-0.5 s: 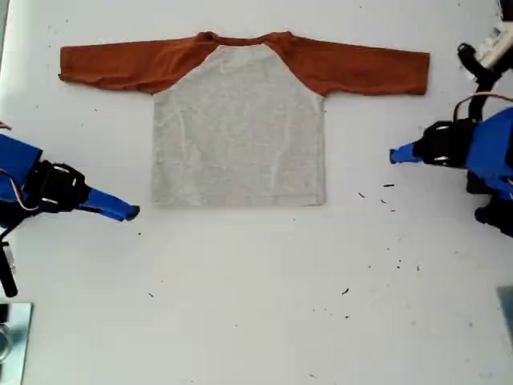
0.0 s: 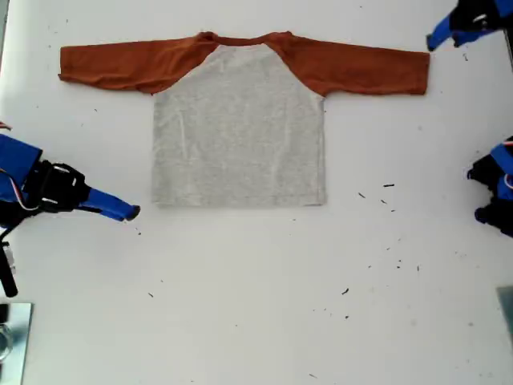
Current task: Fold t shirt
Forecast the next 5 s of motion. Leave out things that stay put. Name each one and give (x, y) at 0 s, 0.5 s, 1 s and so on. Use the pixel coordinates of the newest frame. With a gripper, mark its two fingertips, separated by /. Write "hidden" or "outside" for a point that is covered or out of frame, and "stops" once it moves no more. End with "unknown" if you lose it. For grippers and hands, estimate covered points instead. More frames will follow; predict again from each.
gray shirt with rust sleeves: (241, 111) (250, 110) (258, 109) (257, 109) (243, 115) (243, 115) (243, 115) (243, 115) (241, 114) (243, 116) (254, 120)
robot's left gripper: (127, 218)/(131, 217) (130, 208)/(132, 207) (130, 208)/(133, 207) (131, 202)/(131, 202) (130, 206)/(130, 206) (134, 197)/(134, 197) (105, 86)/(105, 86) (74, 51)/(103, 34) (83, 77)/(97, 67) (130, 44)/(130, 44) (226, 77)/(242, 75)
robot's right gripper: (459, 38)/(442, 38) (455, 38)/(417, 41) (440, 55)/(434, 55) (378, 49)/(374, 50) (323, 84)/(304, 93) (403, 144)/(399, 145) (405, 150)/(402, 151) (401, 145)/(399, 146) stops

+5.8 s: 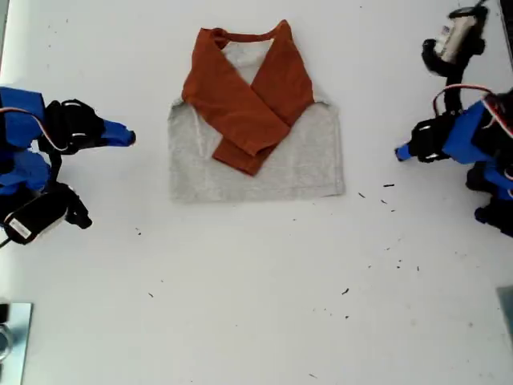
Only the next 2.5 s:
robot's left gripper: (132, 146)/(132, 146) (146, 159)/(173, 157) (167, 184)/(187, 185) (184, 192)/(185, 192) (175, 259)/(175, 259) (140, 75)/(155, 59)
robot's right gripper: (403, 149)/(400, 150) (348, 136)/(316, 145) (341, 164)/(317, 170) (330, 169)/(326, 171) (330, 212)/(328, 215) (345, 43)/(321, 28)

